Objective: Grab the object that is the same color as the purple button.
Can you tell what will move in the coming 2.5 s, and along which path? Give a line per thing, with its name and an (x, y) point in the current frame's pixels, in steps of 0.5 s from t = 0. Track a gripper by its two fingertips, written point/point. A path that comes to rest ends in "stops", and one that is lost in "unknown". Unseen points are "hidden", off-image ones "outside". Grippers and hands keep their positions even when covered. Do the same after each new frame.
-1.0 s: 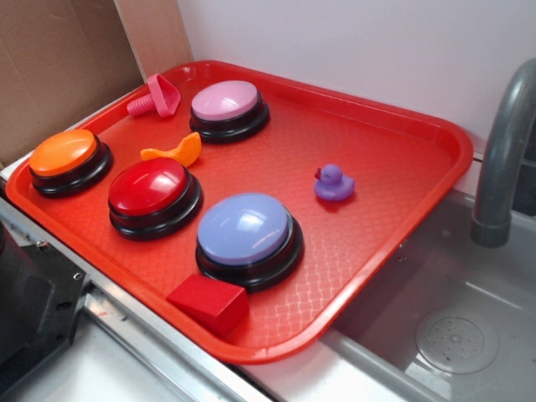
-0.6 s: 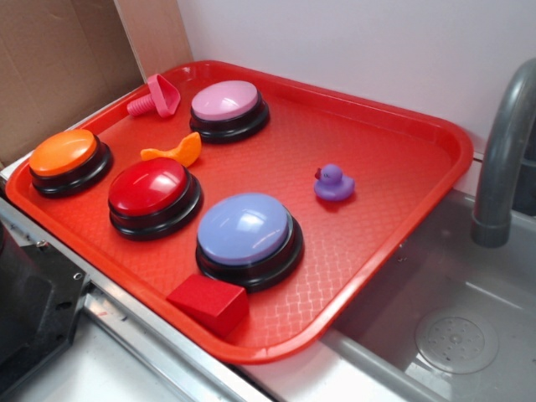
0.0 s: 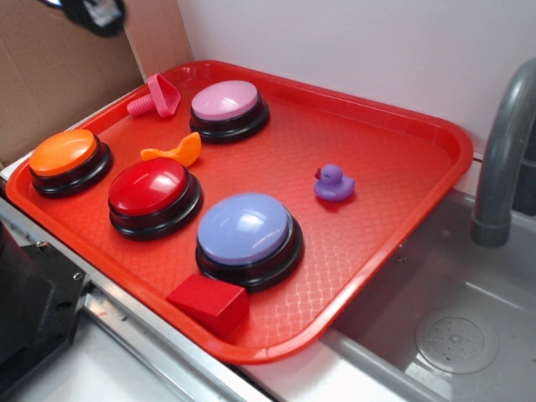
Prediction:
purple rubber duck: (334, 183) (334, 183) (334, 183) (333, 182) (325, 178) (322, 176)
robot's right gripper: (69, 10)/(111, 29) (188, 59)/(239, 77) (268, 131)/(320, 147) (298, 162)/(343, 188) (301, 172)/(340, 197) (308, 175)/(338, 193)

